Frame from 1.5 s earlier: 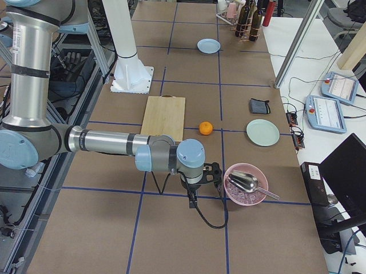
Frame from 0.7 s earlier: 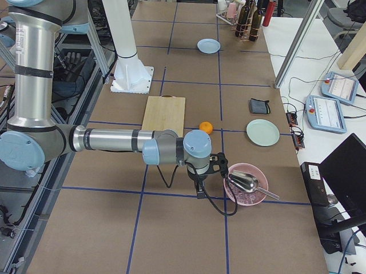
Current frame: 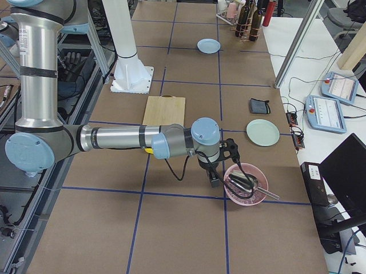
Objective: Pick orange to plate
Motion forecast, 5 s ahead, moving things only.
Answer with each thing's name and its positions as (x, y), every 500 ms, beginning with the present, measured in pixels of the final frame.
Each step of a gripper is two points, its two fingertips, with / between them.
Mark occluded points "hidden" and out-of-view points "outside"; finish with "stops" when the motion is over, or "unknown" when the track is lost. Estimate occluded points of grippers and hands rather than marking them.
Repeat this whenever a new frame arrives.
light blue plate: (209, 46) (209, 46) (209, 46) (209, 46) (209, 46) (209, 46) (210, 49) (212, 52) (212, 56) (210, 65) (208, 74)
robot's left gripper: outside (213, 0)/(207, 4) (210, 19)/(209, 21) (212, 33)/(213, 36) (210, 38)/(211, 41) (210, 40)/(210, 42) (210, 41)/(210, 41) (212, 40)/(212, 40) (212, 55)/(212, 55) (209, 69)/(209, 69) (209, 74)/(209, 74)

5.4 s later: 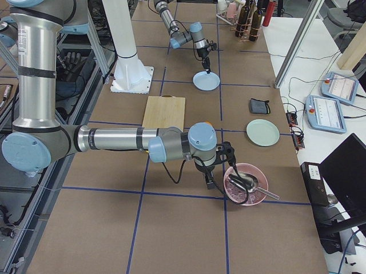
robot's left gripper: (209, 73)/(208, 75) (211, 65)/(209, 70) (218, 34)/(214, 40) (218, 5)/(216, 10) outside outside stops
robot's right gripper: (204, 165)/(210, 184) (206, 162)/(213, 181) (212, 149)/(220, 167) (215, 130)/(224, 146) (219, 114)/(226, 129) (216, 109)/(222, 122) (210, 113)/(214, 124) (209, 118)/(214, 129) (206, 122)/(210, 133) (204, 123)/(208, 134) (206, 117)/(209, 126)

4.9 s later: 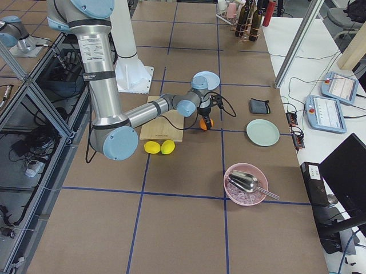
orange: (206, 123) (206, 104) (205, 84) (205, 76) (205, 78) stops
robot's right gripper: (205, 120)/(209, 128) (208, 89)/(209, 97) (207, 73)/(207, 80) (206, 76)/(205, 83) (206, 78)/(205, 84) (206, 74)/(206, 81) (219, 71)/(220, 80) (237, 98)/(244, 108) (234, 147)/(245, 160) (210, 182)/(217, 201) (205, 174)/(211, 194)

